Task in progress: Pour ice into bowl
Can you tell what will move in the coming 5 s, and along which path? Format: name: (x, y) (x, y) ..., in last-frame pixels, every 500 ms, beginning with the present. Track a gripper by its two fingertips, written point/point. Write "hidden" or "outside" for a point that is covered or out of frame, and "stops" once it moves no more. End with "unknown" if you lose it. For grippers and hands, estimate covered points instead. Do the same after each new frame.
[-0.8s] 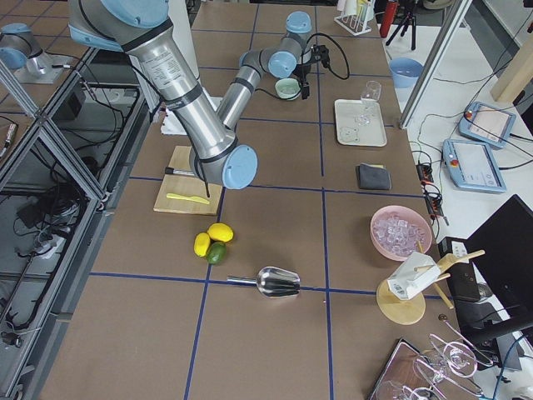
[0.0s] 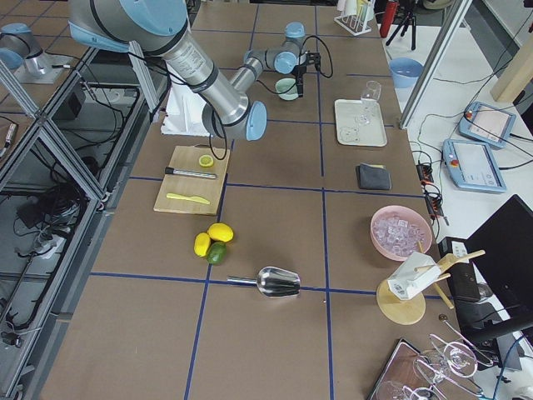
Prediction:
pale green bowl: (288, 88) (288, 88) (289, 87) (291, 86) (299, 96) (316, 122) (306, 150) (296, 178) (286, 205) stops
robot's right gripper: (299, 84)/(301, 97) (292, 92)/(294, 102) (290, 97)/(290, 99) (293, 94)/(293, 94) (308, 100)/(308, 101) (320, 135)/(321, 135) (301, 184)/(301, 185) (292, 211)/(292, 211) (293, 217)/(293, 219) (301, 214)/(307, 228) (309, 244)/(319, 270)

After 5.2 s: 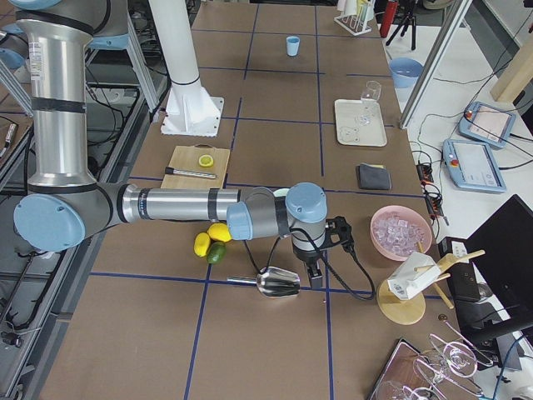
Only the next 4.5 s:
robot's right gripper: (304, 255)/(312, 284) (287, 263)/(289, 293) (282, 265)/(284, 295) stops

